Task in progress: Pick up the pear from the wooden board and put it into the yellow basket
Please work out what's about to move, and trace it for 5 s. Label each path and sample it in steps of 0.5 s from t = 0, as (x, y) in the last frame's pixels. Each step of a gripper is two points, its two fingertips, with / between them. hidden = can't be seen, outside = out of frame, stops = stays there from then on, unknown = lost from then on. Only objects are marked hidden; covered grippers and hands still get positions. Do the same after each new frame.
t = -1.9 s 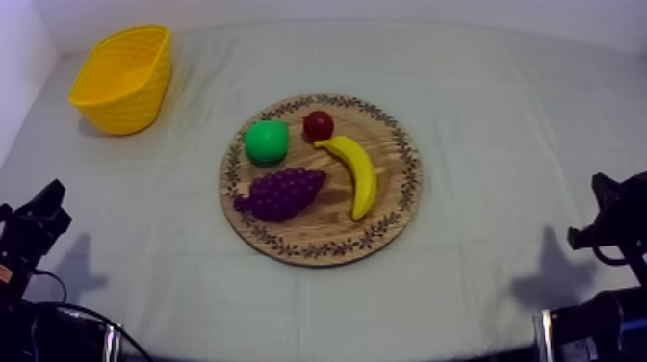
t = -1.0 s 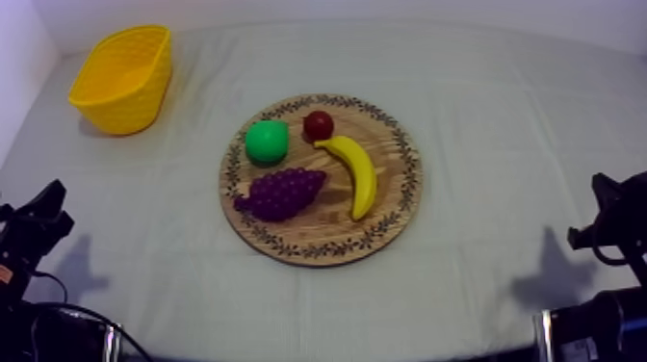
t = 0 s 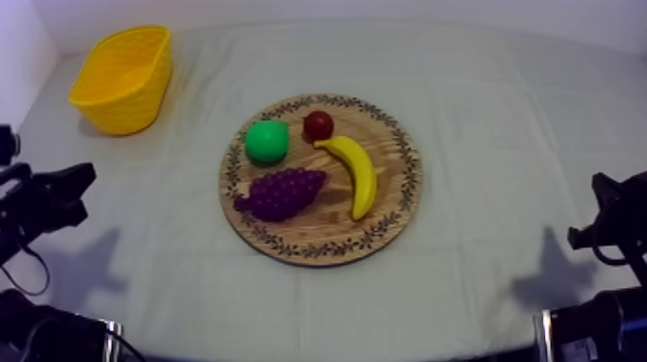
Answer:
green pear: (267, 142) (267, 142) (267, 142) (267, 142) (267, 142) (267, 142) (267, 142) (267, 143) (268, 146) (263, 139) (237, 93)
robot's left gripper: (96, 176)/(96, 176) (107, 165)/(107, 165) (154, 129)/(154, 129) (213, 95)/(213, 95) (217, 104)/(245, 106) (201, 111)/(267, 116) (219, 127)/(282, 134) (238, 141)/(297, 149) (245, 148)/(286, 153) (245, 137)/(286, 141) (238, 75)/(285, 77)

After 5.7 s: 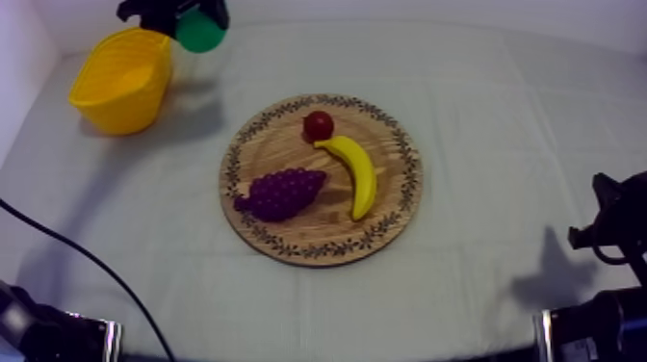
green pear: (200, 29) (160, 35) (119, 41) (91, 47) (110, 56) (130, 66) (146, 73) stops
robot's left gripper: (176, 44)/(219, 41) (96, 34)/(132, 25) (58, 43)/(91, 32) (81, 63)/(113, 53) (95, 76)/(130, 65) (91, 77)/(138, 63) (80, 59)/(130, 43) (68, 45)/(102, 34) (51, 59)/(61, 56) (37, 90)/(37, 89) (34, 141)/(34, 141)

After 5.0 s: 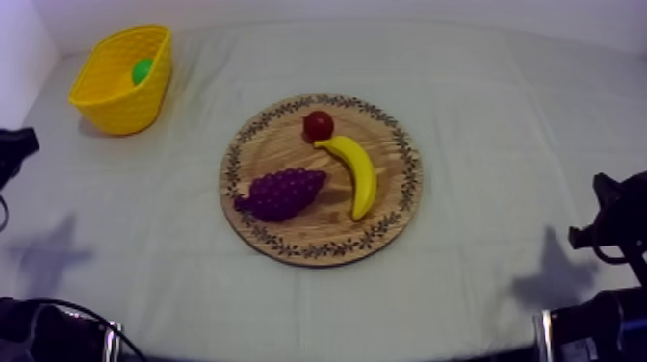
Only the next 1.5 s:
robot's left gripper: (34, 141)/(34, 141) (43, 185)/(44, 185) (62, 195)/(62, 195) (62, 193)/(62, 193)

